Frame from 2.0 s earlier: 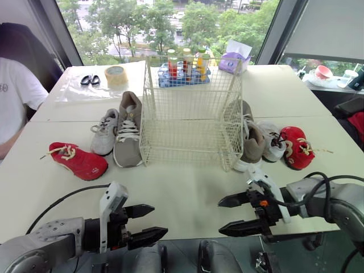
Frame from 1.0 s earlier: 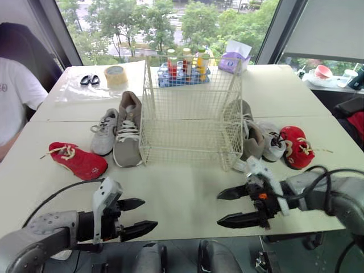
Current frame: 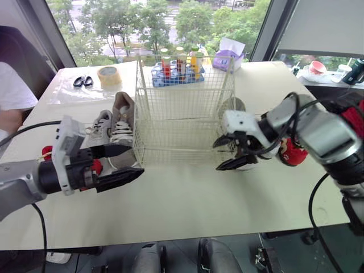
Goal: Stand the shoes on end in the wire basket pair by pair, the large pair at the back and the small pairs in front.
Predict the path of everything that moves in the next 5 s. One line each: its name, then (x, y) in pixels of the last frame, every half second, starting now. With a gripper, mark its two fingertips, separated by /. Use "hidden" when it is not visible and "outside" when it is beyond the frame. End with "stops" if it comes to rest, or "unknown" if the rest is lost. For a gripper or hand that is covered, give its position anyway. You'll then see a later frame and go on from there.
white wire basket: (185, 114) (180, 113) (175, 110) (178, 110) (181, 110) (182, 110) (180, 111) (182, 111) (179, 109) (176, 107) (176, 107)
large grey sneaker: (238, 135) (234, 134) (230, 133) (233, 134) (236, 135) (237, 135) (235, 135) (238, 134) (282, 50) (234, 8) (171, 54)
small white shoe with dark laces: (265, 139) (262, 138) (258, 137) (260, 138) (262, 139) (263, 140) (262, 140) (265, 141) (270, 134) stops
small red shoe: (292, 145) (286, 144) (282, 143) (284, 144) (287, 145) (288, 145) (286, 145) (289, 146) (294, 143) stops
left gripper: (132, 147)/(144, 170) (137, 148)/(150, 170) (141, 147)/(154, 169) (157, 155)/(171, 176) (173, 163)/(188, 183) (177, 166)/(193, 186) (176, 168)/(191, 188) (176, 167)/(191, 186) (176, 159)/(187, 176) (94, 61)/(99, 62) (90, 46)/(95, 41)
right gripper: (213, 146)/(216, 169) (212, 144)/(210, 151) (206, 142)/(205, 147) (232, 132)/(221, 138) (259, 123)/(237, 129) (265, 130)/(240, 135) (251, 138)/(232, 141) (250, 138)/(243, 140) (297, 60)/(292, 62) (262, 8)/(257, 9) (209, 41)/(203, 53)

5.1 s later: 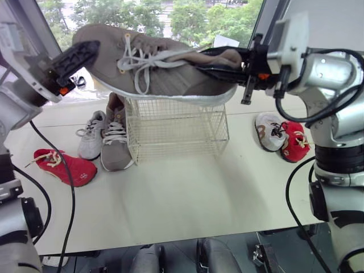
large grey sneaker: (159, 67) (158, 49) (157, 31) (154, 9) (183, 25) (199, 33) (208, 14) (211, 20) (210, 39) (211, 48) (211, 57)
left gripper: (94, 48)/(100, 43) (96, 50)/(101, 44) (99, 52)/(102, 45) (115, 36)/(118, 24) (134, 53)/(138, 43) (145, 64)/(150, 58) (145, 81)/(159, 82) (133, 109)/(156, 116) (127, 121)/(151, 130) (128, 122)/(152, 131) (130, 124)/(153, 133)
right gripper: (199, 51)/(193, 66) (235, 28)/(229, 36) (271, 5)/(266, 6) (240, 34)/(236, 27) (219, 18)/(215, 8) (219, 11)/(215, 2) (239, 5)/(234, 2) (226, 15)/(221, 18) (211, 30)/(206, 35) (215, 38)/(210, 44) (218, 45)/(212, 53)

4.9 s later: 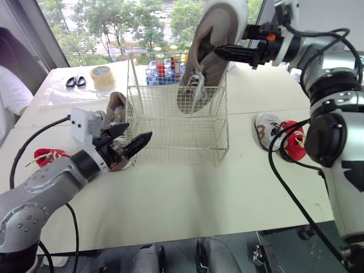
large grey sneaker: (212, 55) (207, 66) (205, 73) (205, 73) (210, 73) (211, 73) (213, 73) (218, 69) stops
large grey sneaker: (117, 133) (117, 133) (117, 133) (116, 133) (119, 131) (120, 130) (122, 129) (91, 31) (141, 0) (165, 23) (179, 43)
small white shoe with dark laces: (269, 132) (269, 132) (269, 132) (269, 132) (274, 134) stops
small white shoe with white laces: (93, 135) (93, 135) (93, 135) (92, 135) (95, 133) (96, 132) (96, 132) (99, 128) stops
small red shoe: (293, 141) (293, 141) (293, 141) (293, 141) (297, 143) (297, 144) stops
left gripper: (129, 124)/(152, 133) (134, 125)/(156, 134) (132, 128)/(154, 137) (93, 99)/(122, 104) (112, 104)/(123, 108) (126, 108)/(129, 112) (124, 113)/(126, 116) (74, 9)/(76, 14) outside outside (167, 34)/(177, 33)
right gripper: (218, 44)/(213, 51) (218, 49)/(208, 62) (229, 64)/(222, 90) (287, 21)/(276, 40) (225, 102)/(220, 130) (200, 129)/(194, 159) (202, 122)/(193, 150) (214, 97)/(206, 123) (222, 80)/(210, 105) (248, 96)/(229, 119) (257, 107)/(235, 128)

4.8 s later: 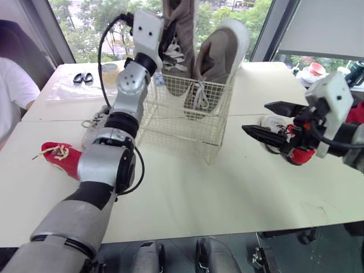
white wire basket: (181, 107) (181, 107) (180, 107) (177, 107) (181, 107) (187, 109) (194, 115) stops
large grey sneaker: (218, 69) (218, 69) (217, 69) (213, 69) (214, 69) (218, 70) (225, 75) stops
large grey sneaker: (179, 37) (179, 53) (178, 60) (173, 61) (174, 62) (177, 64) (182, 71) stops
left gripper: (170, 24)/(176, 20) (163, 49)/(179, 52) (133, 58)/(157, 70) (128, 120)/(143, 141) (132, 140)/(145, 162) (136, 144)/(150, 165) (142, 141)/(155, 162) (153, 129)/(166, 148) (162, 132)/(175, 151) (170, 146)/(183, 167) (176, 156)/(189, 179)
right gripper: (264, 106)/(241, 127) (246, 108)/(226, 130) (227, 106)/(211, 130) (204, 124)/(197, 151) (205, 135)/(202, 152) (214, 143)/(211, 149) (234, 140)/(230, 145) (283, 75)/(269, 81) (299, 73)/(279, 79) (292, 115)/(270, 117) (285, 148)/(263, 147)

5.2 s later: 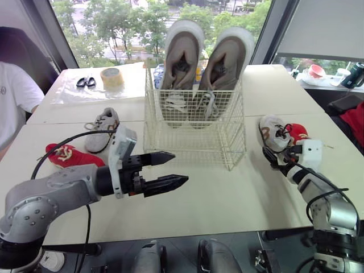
large grey sneaker: (225, 77) (221, 76) (218, 75) stops
large grey sneaker: (182, 73) (179, 73) (176, 72) stops
small white shoe with dark laces: (275, 134) (269, 130) (272, 119) hidden (210, 0) (187, 0) (157, 0) (137, 0) (153, 2) (170, 11) (169, 16)
small white shoe with white laces: (102, 130) (100, 131) (98, 132) stops
small red shoe: (298, 144) (299, 140) (299, 138) stops
left gripper: (176, 156)/(189, 178) (174, 155)/(187, 177) (159, 136)/(172, 155) (121, 49)/(122, 43) (114, 10)/(98, 3) (114, 4)/(98, 0) (112, 3)/(103, 0) (113, 4)/(110, 0) (124, 8)/(125, 0) (142, 18)/(148, 8) (143, 23)/(149, 12)
right gripper: (282, 148)/(263, 147) (276, 138)/(263, 139) (276, 124)/(267, 126) (335, 24)/(328, 25) (261, 0)/(254, 0) (237, 6)/(225, 14) (235, 14)/(216, 31) (232, 18)/(209, 39) (221, 3)/(210, 6) (218, 0)/(210, 0) (210, 0)/(204, 0)

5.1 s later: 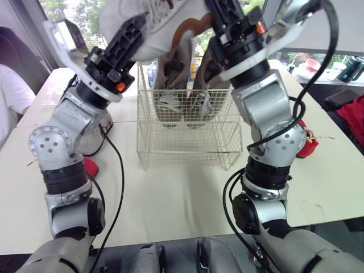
white wire basket: (189, 116) (189, 116) (190, 116) (192, 116) (193, 115) (195, 115) stops
large grey sneaker: (217, 75) (217, 75) (219, 74) (221, 73) (224, 74) (225, 74) stops
large grey sneaker: (175, 71) (174, 71) (175, 71) (178, 71) (181, 71) (182, 70) (181, 69) (183, 69) stops
small white shoe with dark laces: (168, 17) (224, 39) (238, 79) (226, 99) (228, 107) (229, 113) stops
small white shoe with white laces: (95, 133) (95, 133) (96, 132) (98, 131) (100, 130) (101, 130) (98, 130) (97, 125) (124, 71) (151, 36) (180, 72)
left gripper: (142, 24)/(148, 13) (149, 87)/(161, 90) (148, 109)/(164, 116) (135, 106)/(147, 112) (111, 99)/(119, 103) (95, 98)/(99, 100) (104, 116)/(107, 119) (101, 118)/(102, 122) (122, 60)/(127, 60) (145, 24)/(152, 21) (173, 73)/(182, 76)
right gripper: (209, 0)/(202, 0) (244, 19)/(239, 23) (245, 57)/(239, 70) (224, 90)/(221, 112) (212, 118)/(215, 146) (202, 139)/(208, 173) (201, 136)/(199, 169) (205, 134)/(201, 165) (217, 124)/(212, 152) (227, 117)/(222, 142) (232, 123)/(226, 147)

